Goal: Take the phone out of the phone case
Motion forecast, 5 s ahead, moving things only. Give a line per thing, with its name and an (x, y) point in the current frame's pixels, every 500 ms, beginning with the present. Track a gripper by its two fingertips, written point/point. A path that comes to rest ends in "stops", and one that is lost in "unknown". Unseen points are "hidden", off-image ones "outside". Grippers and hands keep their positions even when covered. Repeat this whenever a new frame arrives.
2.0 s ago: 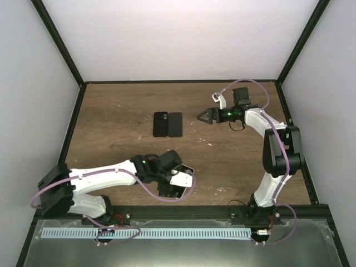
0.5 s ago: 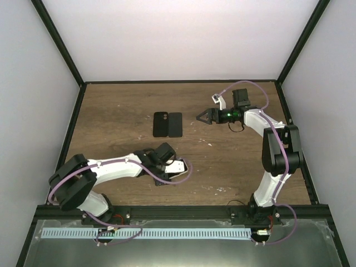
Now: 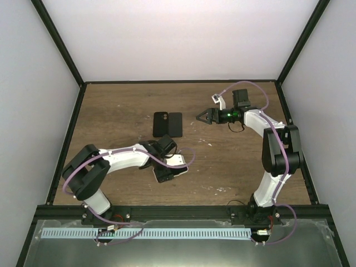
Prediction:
black smartphone: (171, 171) (171, 169) (170, 147) (168, 120) (167, 120) (168, 119) (172, 115) (177, 117) (183, 125) (181, 129) (179, 130)
pale pink phone case: (171, 171) (171, 169) (170, 147) (168, 120) (167, 120) (168, 119) (172, 115) (177, 117) (183, 125) (181, 129) (179, 130)
robot's left gripper: (166, 161)/(170, 179) (171, 162)/(176, 177) (163, 142)/(173, 154) (160, 114)/(173, 125) (160, 115)/(173, 125) (160, 115)/(173, 125) (159, 116)/(173, 127) (156, 124)/(168, 137) (156, 137)/(162, 150) (158, 136)/(163, 147) (157, 134)/(163, 144)
robot's right gripper: (197, 118)/(207, 118) (199, 116)/(209, 117) (199, 112)/(207, 112) (180, 115)/(185, 117) (173, 112)/(176, 114) (170, 114)/(171, 115) (171, 115)/(172, 116) (187, 106)/(187, 106) (192, 120)/(191, 119) (185, 128)/(184, 126) (185, 127)/(184, 125)

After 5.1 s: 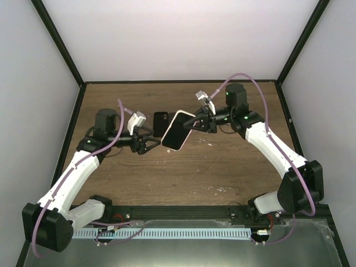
black smartphone: (179, 130) (180, 136) (179, 135) (179, 135) (178, 132) (177, 132) (174, 137) (170, 142) (165, 136) (159, 126) (154, 119)
pale pink phone case: (179, 130) (180, 136) (179, 135) (179, 134) (178, 132) (177, 132) (174, 137) (170, 142) (164, 135) (159, 125) (154, 119)
robot's left gripper: (153, 132)/(160, 142) (145, 136)/(152, 144) (155, 142)/(157, 154) (158, 141)/(162, 153) (155, 134)/(163, 144) (156, 137)/(162, 145) (158, 140)/(162, 146) (163, 141)/(166, 146) (165, 142)/(165, 143) (158, 129)/(159, 129) (147, 118)/(147, 118)
robot's right gripper: (184, 126)/(184, 125) (187, 131)/(185, 129) (185, 129)/(184, 128) (185, 129)/(184, 127) (184, 126)/(183, 125) (183, 129)/(182, 127) (179, 135)/(178, 133) (175, 138)/(173, 136) (171, 136)/(170, 135) (168, 129)/(165, 121) (168, 117)/(172, 105)

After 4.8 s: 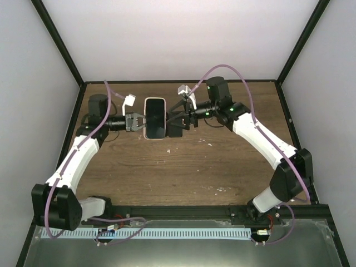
black smartphone: (155, 118) (152, 119) (149, 120) (147, 121) (146, 121) (146, 122) (146, 122) (145, 123) (146, 125) (152, 113) (161, 94)
pale pink phone case: (155, 118) (152, 119) (149, 120) (147, 121) (146, 121) (146, 122) (146, 122) (145, 123) stops
robot's left gripper: (153, 120)/(153, 120) (146, 119)/(147, 118) (146, 123)/(147, 122) (146, 123)/(146, 122) (146, 123)/(146, 122) (146, 123)/(146, 122) (145, 123)/(146, 122) (145, 124)/(145, 122) (145, 125)/(146, 124) (145, 125)/(145, 124) (143, 123)/(144, 122)
robot's right gripper: (168, 123)/(169, 112) (162, 117)/(169, 104) (147, 129)/(152, 113) (143, 131)/(148, 116) (143, 131)/(148, 116) (144, 135)/(148, 120) (146, 129)/(149, 119) (149, 125)/(151, 118) (149, 123)/(149, 122) (149, 121)/(150, 119) (149, 113)/(150, 111)

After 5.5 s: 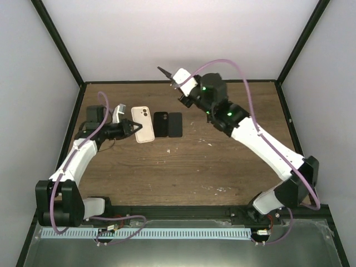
black smartphone: (170, 77) (196, 98) (197, 98) (197, 98) (197, 98) (197, 99) (197, 100) (197, 100) (188, 97) (175, 92) (162, 89)
robot's left gripper: (141, 127)/(142, 126) (137, 129)/(138, 129) (135, 125)/(136, 124) (138, 123)/(138, 123) (142, 126)/(142, 125) (138, 126)/(144, 123) (134, 127)/(143, 123) (138, 128)/(147, 124) (124, 118)/(139, 116) (104, 98)/(123, 101) (115, 100)/(130, 97)
robot's right gripper: (176, 80)/(177, 79) (198, 98)/(200, 97) (200, 98)/(201, 97) (201, 98)/(202, 97) (201, 98)/(202, 97) (200, 100)/(202, 98) (201, 100)/(202, 98) (200, 100)/(202, 99) (194, 97)/(196, 96) (174, 91)/(175, 90) (163, 96)/(164, 95)

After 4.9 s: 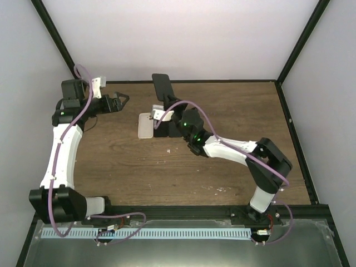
black smartphone: (164, 88) (152, 94) (144, 103) (138, 101) (136, 97) (142, 95) (146, 94) (150, 96) (156, 98) (179, 103) (191, 116)
robot's left gripper: (113, 100)/(128, 97) (135, 104)/(141, 99) (141, 104)/(142, 102) (136, 101)/(136, 100) (133, 97)/(134, 97) (140, 95)/(141, 95) (143, 93)/(144, 94) (147, 96)/(147, 96) (145, 95)/(149, 98) (138, 95)/(145, 96) (138, 95)/(145, 96)
robot's right gripper: (165, 94)/(165, 93) (154, 103)/(154, 102) (146, 112)/(147, 111) (149, 123)/(152, 111) (153, 127)/(159, 107) (161, 116)/(164, 106) (158, 114)/(159, 110) (157, 111)/(158, 110) (164, 111)/(165, 111) (184, 114)/(185, 114) (195, 126)/(196, 126)

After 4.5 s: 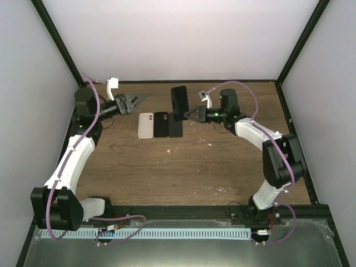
black smartphone: (180, 103) (191, 117) (191, 122) (190, 122) stops
robot's left gripper: (138, 95)/(145, 96) (138, 95)/(145, 96) (138, 96)/(146, 96) (138, 95)/(146, 96) (138, 95)/(145, 95) (134, 96)/(143, 96) (120, 96)/(132, 95) (100, 107)/(117, 106) (103, 123)/(121, 122) (105, 124)/(123, 125) (106, 121)/(125, 122)
robot's right gripper: (185, 115)/(186, 115) (195, 126)/(196, 126) (195, 130)/(196, 130) (193, 130)/(194, 131) (189, 130)/(193, 133) (185, 129)/(196, 133) (186, 130)/(199, 132) (204, 115)/(217, 113) (228, 122)/(245, 120) (232, 124)/(251, 120) (230, 129)/(249, 124)

